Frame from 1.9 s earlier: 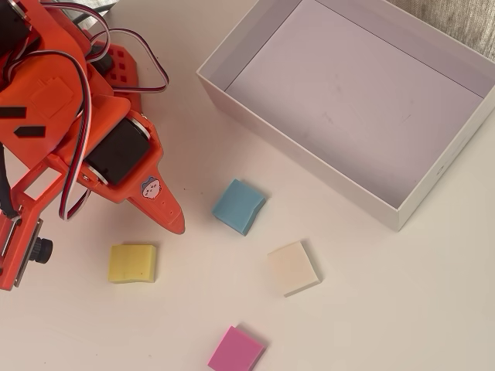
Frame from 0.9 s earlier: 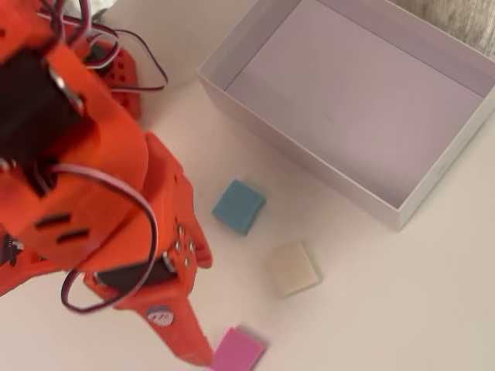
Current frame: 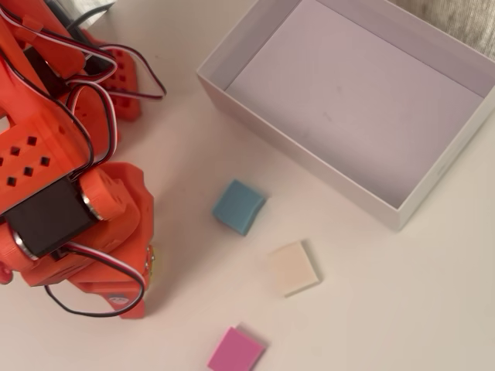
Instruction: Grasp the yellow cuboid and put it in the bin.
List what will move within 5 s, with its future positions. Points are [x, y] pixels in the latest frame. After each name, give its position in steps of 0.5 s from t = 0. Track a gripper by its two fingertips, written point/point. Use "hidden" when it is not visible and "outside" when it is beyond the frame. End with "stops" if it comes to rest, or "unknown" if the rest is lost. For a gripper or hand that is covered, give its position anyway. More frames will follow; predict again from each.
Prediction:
yellow cuboid: [132, 264] [133, 254] [168, 266] [271, 193] [373, 67] [410, 97] stops
gripper: [137, 213]/[133, 293] [130, 221]/[126, 271] [138, 250]/[138, 271] [288, 177]/[307, 185] [338, 61]/[368, 47] [401, 68]/[487, 15] [250, 280]/[259, 244] [177, 233]/[197, 251] [178, 225]/[178, 225] stops

